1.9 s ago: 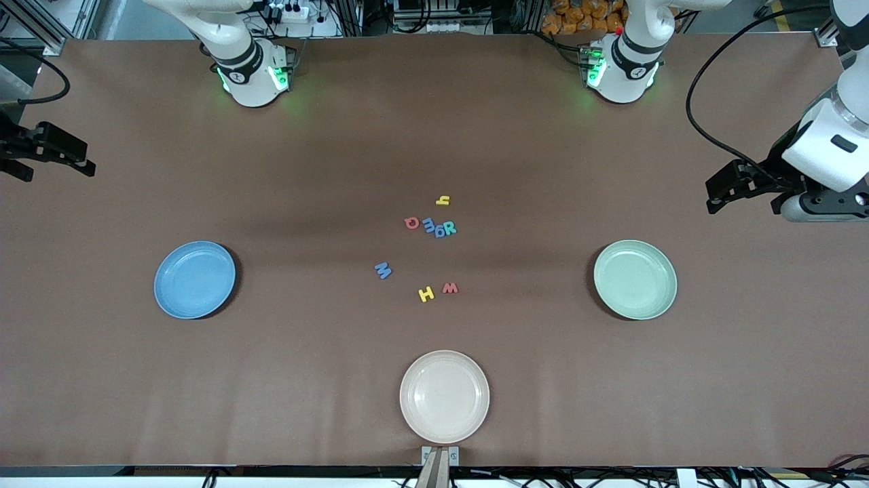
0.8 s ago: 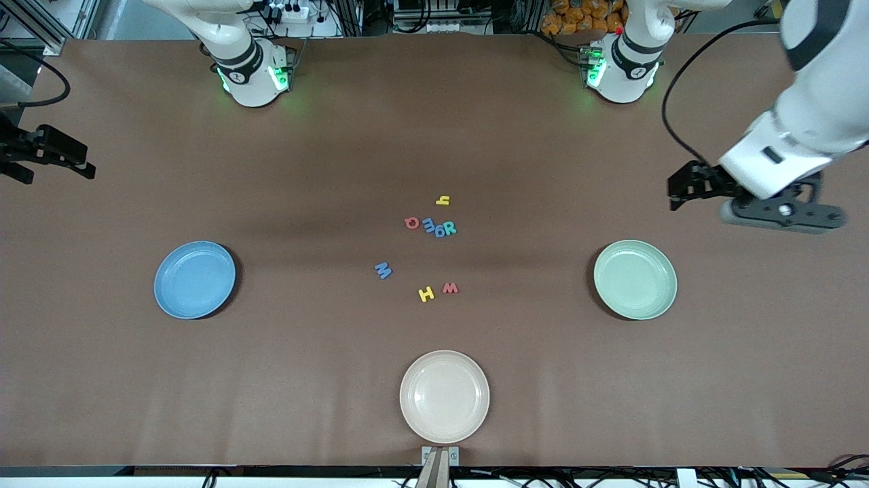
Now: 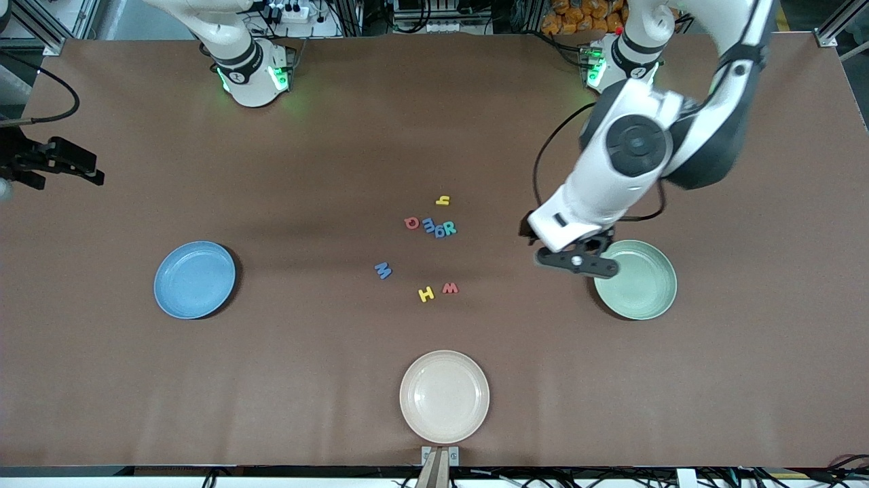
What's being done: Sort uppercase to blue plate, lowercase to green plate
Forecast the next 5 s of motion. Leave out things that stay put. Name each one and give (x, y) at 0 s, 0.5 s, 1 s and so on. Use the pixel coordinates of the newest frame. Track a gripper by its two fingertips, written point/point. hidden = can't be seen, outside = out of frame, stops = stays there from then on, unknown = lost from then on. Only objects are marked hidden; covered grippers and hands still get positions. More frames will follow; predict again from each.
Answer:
robot's left gripper: (529, 243)/(575, 251) (465, 268)/(505, 272) (441, 278)/(477, 280) (434, 281)/(465, 285) (435, 288)/(464, 292) (438, 290)/(466, 295) (438, 288)/(463, 293) (441, 290)/(463, 295) stops
robot's right gripper: (49, 186)/(103, 182) (62, 198)/(113, 195) (79, 216)/(126, 214) (88, 227)/(132, 227) (91, 229)/(133, 229) (94, 230)/(136, 230) stops

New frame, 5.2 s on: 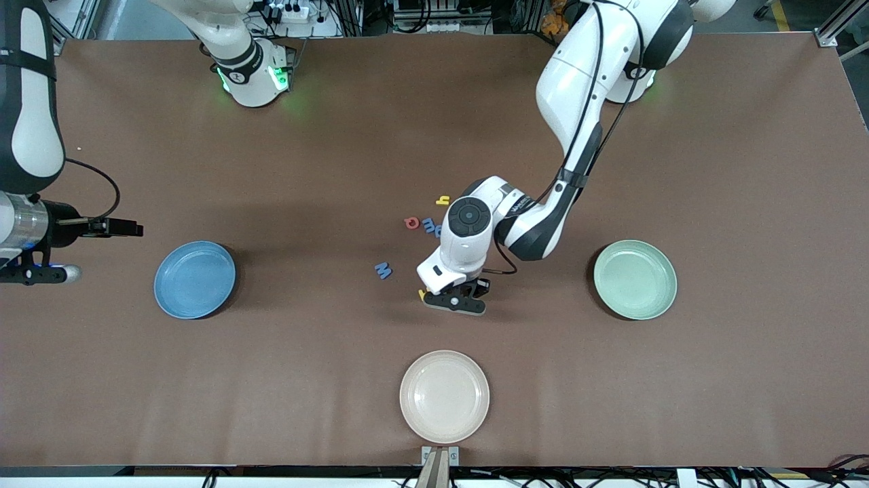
robot's left gripper: (448, 295)/(462, 298) (485, 308)/(501, 310) (572, 321)/(589, 325) (612, 292)/(628, 295) (635, 272)/(651, 275) (629, 271)/(668, 278) (641, 270)/(685, 279) (652, 267)/(699, 275) (667, 259)/(718, 268) (678, 253)/(731, 261) (663, 248)/(717, 259)
robot's right gripper: (100, 231)/(142, 231) (144, 238)/(187, 232) (234, 251)/(276, 245) (343, 275)/(382, 270) (383, 289)/(420, 283) (404, 296)/(440, 288) (402, 299)/(436, 290) (406, 300)/(440, 290) (410, 300)/(440, 292) (420, 300)/(433, 296) (402, 316)/(414, 313)

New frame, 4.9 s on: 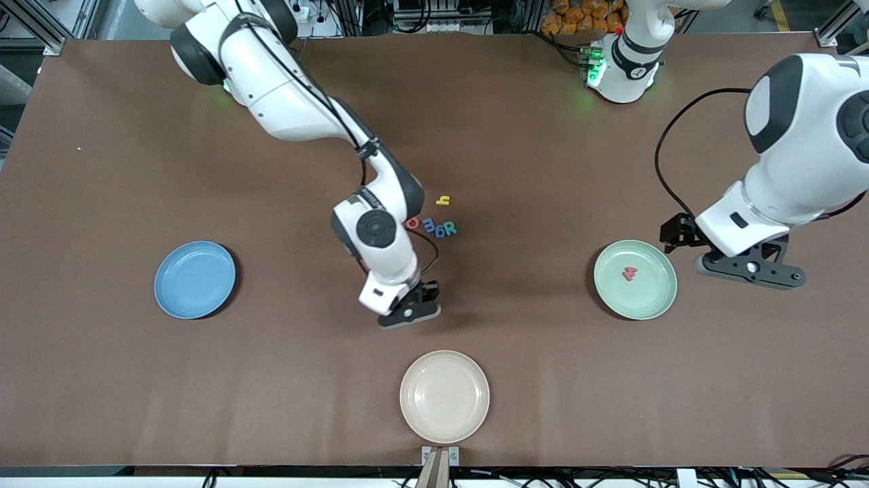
robot's left gripper: (669, 250)/(723, 260) (600, 227)/(649, 243) (502, 206)/(542, 226) (452, 201)/(483, 221) (437, 209)/(460, 235) (435, 212)/(449, 241) (432, 213)/(439, 244) stops
robot's right gripper: (411, 312)/(423, 308) (361, 315)/(375, 313) (297, 307)/(311, 307) (246, 297)/(260, 296) (200, 277)/(214, 275) (176, 276)/(194, 273) (167, 279)/(204, 272) (169, 280)/(205, 273) stops

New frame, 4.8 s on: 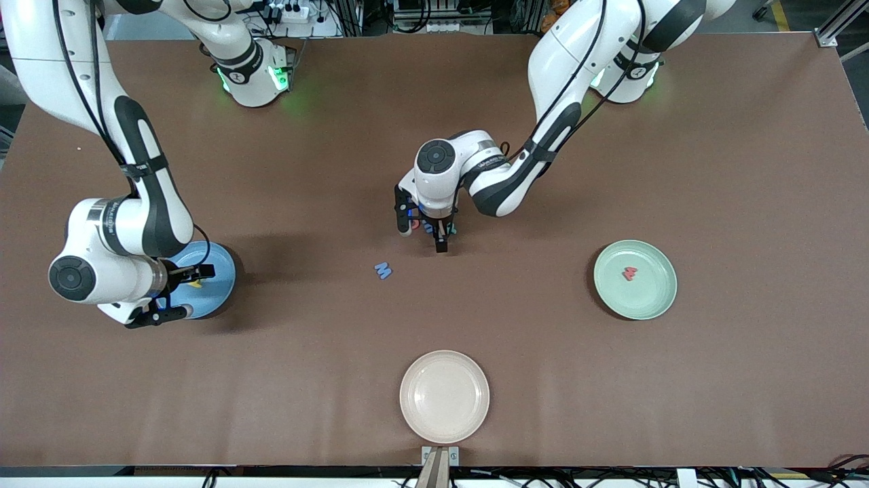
robot's left gripper: (436, 218)/(440, 247) (436, 219)/(440, 246) (436, 222)/(439, 243) (438, 229)/(440, 241) (451, 233)/(454, 245) (498, 251)/(506, 264) (578, 278)/(590, 289) (638, 272)/(651, 281) (647, 265)/(665, 276) (648, 269)/(685, 291) (664, 276)/(708, 299)
robot's right gripper: (173, 281)/(210, 273) (179, 282)/(215, 273) (180, 282)/(216, 273) (179, 281)/(216, 273) (184, 281)/(220, 273) (238, 281)/(273, 270) (315, 272)/(349, 258) (350, 268)/(384, 255) (362, 280)/(394, 267) stops

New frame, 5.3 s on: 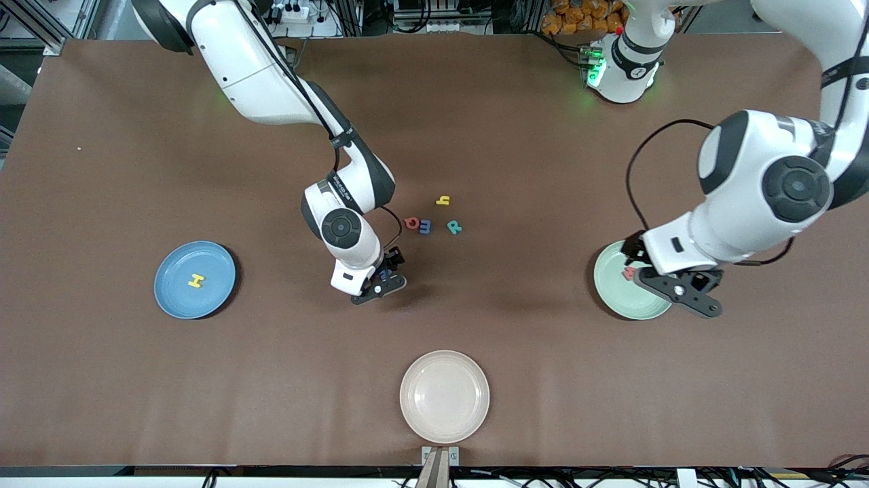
robot's left gripper: (631, 264)/(675, 286) (538, 230)/(582, 244) (472, 200)/(513, 209) (439, 190)/(476, 196) (418, 183)/(452, 187) (421, 196)/(455, 202) (419, 202)/(445, 222) (427, 215)/(441, 244) (421, 207)/(428, 237) stops
robot's right gripper: (363, 280)/(393, 267) (375, 276)/(388, 270) (358, 285)/(371, 281) (282, 305)/(295, 299) (194, 310)/(206, 302) (184, 303)/(203, 290) (183, 306)/(214, 285) (210, 304)/(244, 286) (232, 300)/(267, 286) (230, 301)/(265, 287) (218, 304)/(253, 294)

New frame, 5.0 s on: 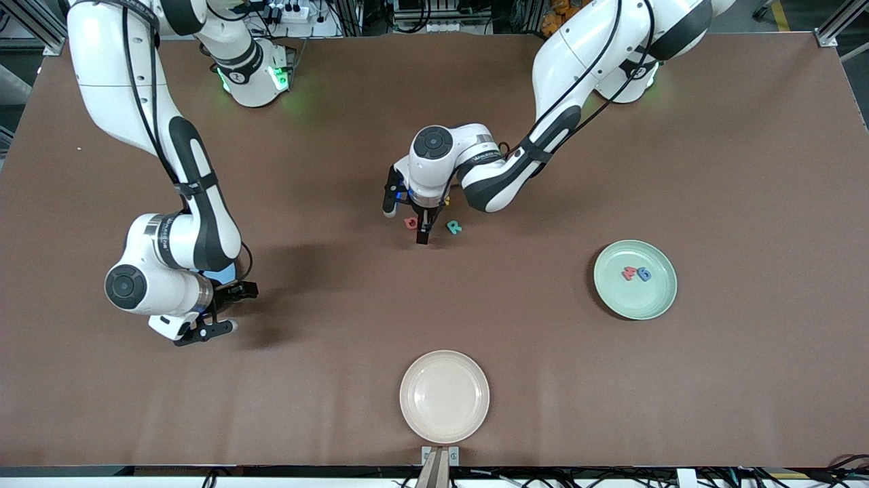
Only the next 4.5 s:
yellow letter H: hidden (196, 281) (196, 281) (196, 281) (196, 281) hidden hidden hidden hidden (212, 291)
blue plate: (194, 279) (194, 279) (194, 279) (194, 279) (194, 279) (198, 282) (203, 285) (208, 289) stops
robot's left gripper: (426, 209)/(422, 239) (425, 209)/(421, 237) (425, 211)/(422, 236) (426, 211)/(422, 235) (423, 218)/(422, 231) (439, 225)/(438, 239) (502, 240)/(507, 256) (622, 271)/(635, 286) (651, 270)/(664, 282) (639, 271)/(664, 296)
robot's right gripper: (218, 304)/(253, 294) (193, 309)/(228, 303) (196, 309)/(231, 303) (196, 310)/(231, 303) (196, 310)/(231, 303) (196, 310)/(231, 303) (199, 310)/(233, 303) (233, 304)/(268, 299) (292, 285)/(328, 281) (326, 268)/(362, 263)

